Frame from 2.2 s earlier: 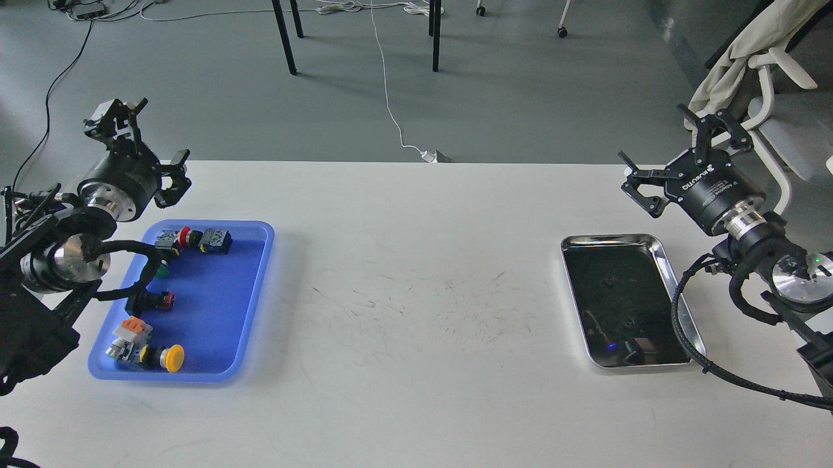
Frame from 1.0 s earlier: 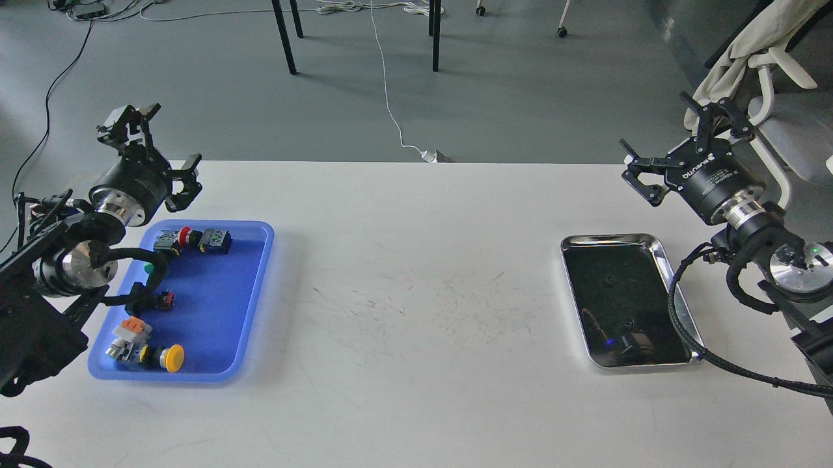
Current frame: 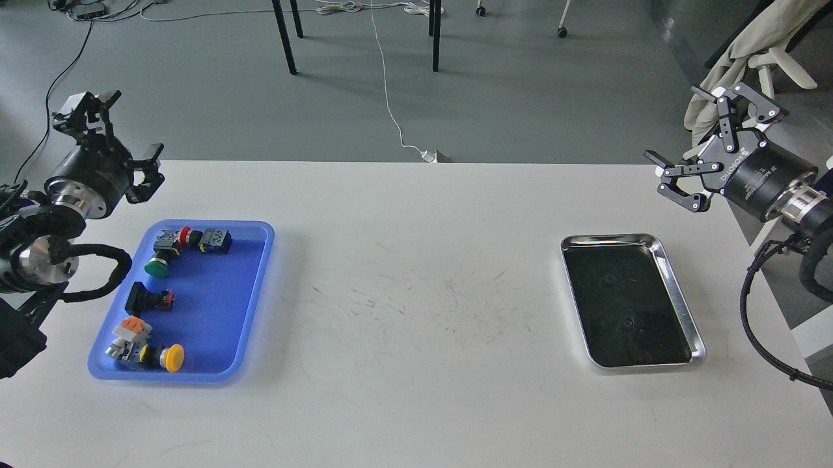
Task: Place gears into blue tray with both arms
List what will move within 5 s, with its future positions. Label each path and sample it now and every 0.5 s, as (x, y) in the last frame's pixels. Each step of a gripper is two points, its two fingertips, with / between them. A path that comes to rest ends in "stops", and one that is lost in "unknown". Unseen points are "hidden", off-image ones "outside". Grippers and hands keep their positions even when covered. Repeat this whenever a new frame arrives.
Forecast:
small black gear: (609, 282) (609, 282) (609, 282) (609, 282) (609, 282) (609, 282) (607, 280) (597, 261) (556, 234) (458, 236) (380, 267)
robot's left gripper: (112, 95)/(155, 143) (113, 83)/(157, 131) (111, 77)/(156, 125) (117, 79)/(160, 128) (118, 81)/(161, 129) (117, 80)/(160, 129) (119, 80)/(162, 129) stops
robot's right gripper: (690, 88)/(650, 150) (646, 154)/(675, 195) (603, 220)/(652, 231) (597, 261)/(646, 260) (588, 276)/(634, 273) (595, 280)/(631, 277) (605, 279)/(622, 278) (608, 266)/(611, 265) (566, 223)/(568, 223) (455, 219)/(456, 219) (373, 268)/(374, 268)

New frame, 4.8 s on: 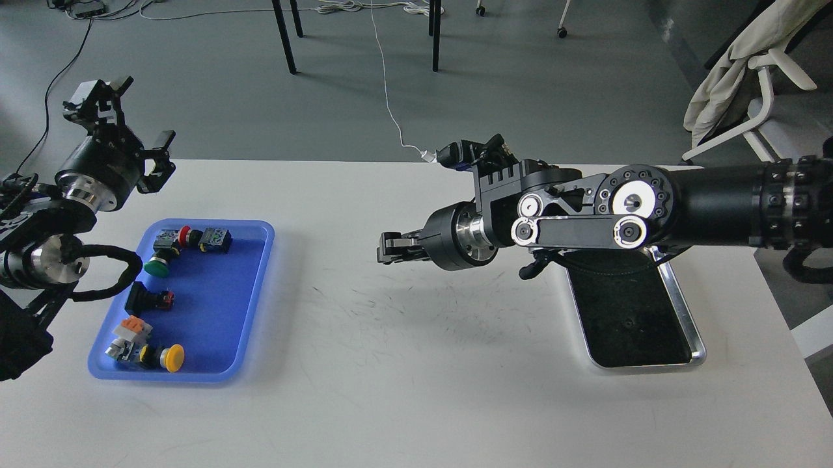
small black gear: (384, 259) (378, 280) (399, 283) (383, 290) (386, 312) stops
robot's left gripper: (123, 83)/(165, 131) (125, 83)/(168, 131) (127, 82)/(170, 130) (122, 80)/(167, 127) (120, 79)/(165, 126) (127, 81)/(171, 128) (122, 80)/(166, 128) (112, 67)/(155, 117) (211, 76)/(224, 128) (394, 271)/(362, 255) (402, 306)/(367, 273)
robot's right gripper: (391, 252)/(392, 252) (385, 276)/(386, 276) (401, 281)/(402, 281) (383, 288)/(384, 289) (381, 308)/(391, 311) (370, 295)/(410, 309) (325, 201)/(366, 228) (571, 61)/(560, 119) (710, 114)/(655, 159) (710, 124)/(654, 167) (707, 121)/(650, 165)

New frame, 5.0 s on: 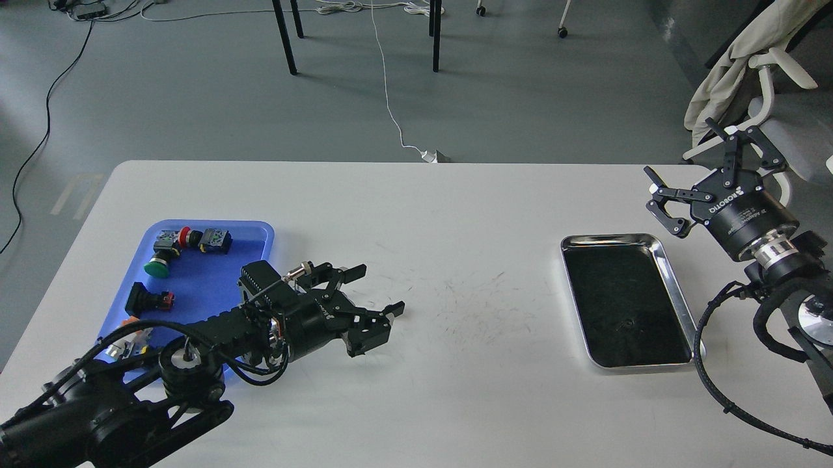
small black gear: (391, 312) (391, 312) (392, 311) (394, 311) (363, 267) (265, 266) (203, 274) (207, 285) (199, 287) stops
robot's left gripper: (402, 306)/(367, 273) (418, 318)/(383, 290) (410, 317)/(387, 300) (399, 309)/(396, 308) (370, 267)/(367, 265) (235, 246)/(233, 245) (203, 271)/(199, 270) (212, 282)/(204, 280) (213, 282)/(169, 273) (183, 122)/(147, 140) (178, 61)/(205, 114)
robot's right gripper: (708, 121)/(651, 165) (704, 123)/(648, 167) (702, 124)/(646, 168) (705, 122)/(648, 166) (705, 121)/(648, 165) (707, 120)/(650, 164) (706, 122)/(650, 166) (705, 122)/(649, 166) (703, 124)/(647, 168) (710, 115)/(653, 160) (698, 84)/(655, 148)

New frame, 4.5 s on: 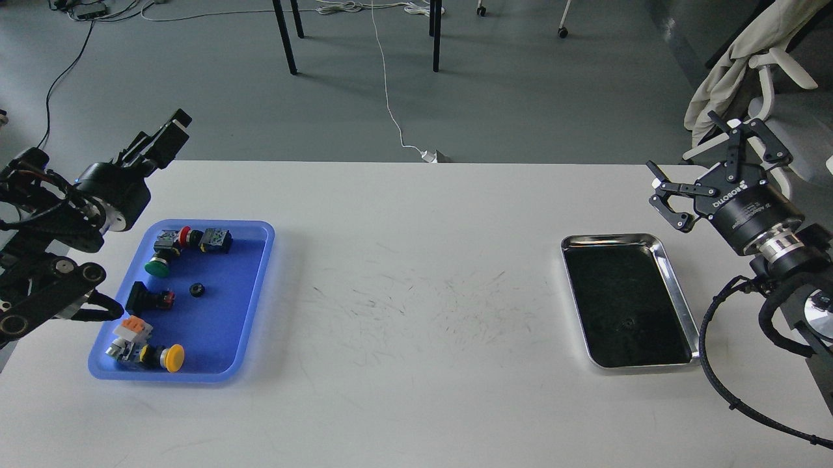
small black gear: (629, 321) (629, 321) (629, 321) (629, 321) hidden hidden hidden (618, 323) (612, 293) (443, 270) (331, 284)
robot's left gripper: (178, 109)/(149, 134) (183, 65)/(210, 118) (208, 85)/(232, 137) (202, 90)/(223, 140) (202, 93)/(223, 143) (201, 92)/(223, 143) (202, 92)/(224, 142) (201, 91)/(223, 142) (204, 91)/(226, 141) (200, 86)/(222, 137) (200, 84)/(222, 135)
robot's right gripper: (712, 113)/(654, 159) (692, 84)/(654, 149) (665, 171)/(699, 208) (637, 294)/(686, 305) (635, 320)/(684, 325) (614, 319)/(661, 318) (609, 320)/(649, 316) (615, 324)/(624, 323) (619, 289)/(622, 288) (465, 230)/(469, 231) (324, 287)/(328, 287)

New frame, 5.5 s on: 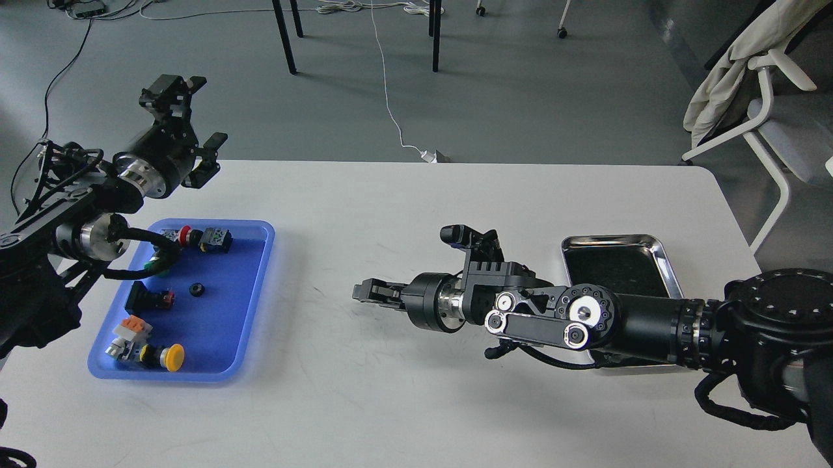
small black gear: (359, 295) (348, 317) (359, 326) (358, 329) (358, 329) (358, 329) hidden (358, 329) (358, 329) (358, 329) (340, 296)
robot's left gripper: (197, 82)/(220, 133) (193, 80)/(216, 131) (191, 79)/(215, 130) (193, 81)/(217, 132) (188, 77)/(204, 129) (251, 130)/(228, 160) (387, 263)/(352, 225) (405, 328)/(374, 288) (383, 336)/(353, 306) (369, 333)/(357, 322) (352, 314)/(349, 311)
robot's right gripper: (359, 293)/(363, 294) (346, 313)/(351, 315) (351, 320)/(371, 329) (331, 269)/(370, 295) (429, 121)/(444, 173) (725, 62)/(664, 118) (805, 125)/(728, 166) (816, 148)/(741, 184) (826, 144)/(749, 179) stops

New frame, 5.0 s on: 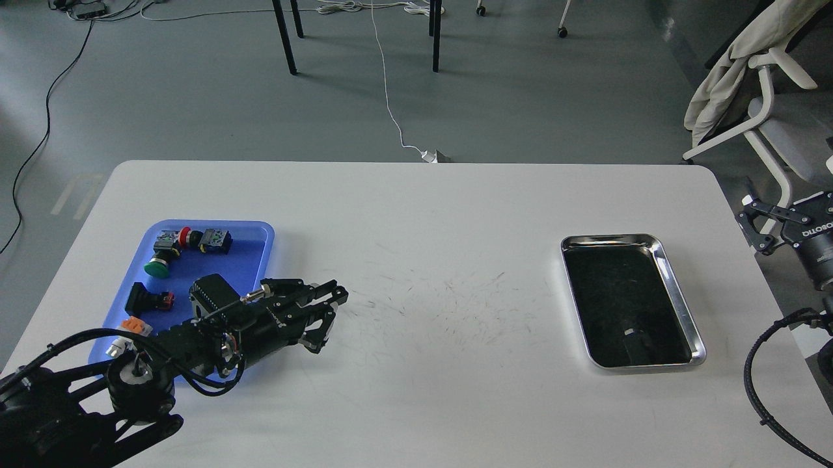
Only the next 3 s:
small black gear: (340, 295) (229, 206) (217, 284) (209, 303) (210, 313) stops
robot's left gripper: (350, 311)/(348, 308) (221, 210)/(216, 207) (221, 283)/(216, 280) (211, 305)/(202, 301) (215, 303)/(171, 284) (162, 106)/(121, 119) (172, 88)/(194, 137)
robot's right gripper: (829, 142)/(751, 176) (824, 130)/(746, 166) (823, 131)/(745, 167) (823, 133)/(746, 169) (824, 123)/(745, 160) (822, 106)/(742, 145) (733, 77)/(669, 124)

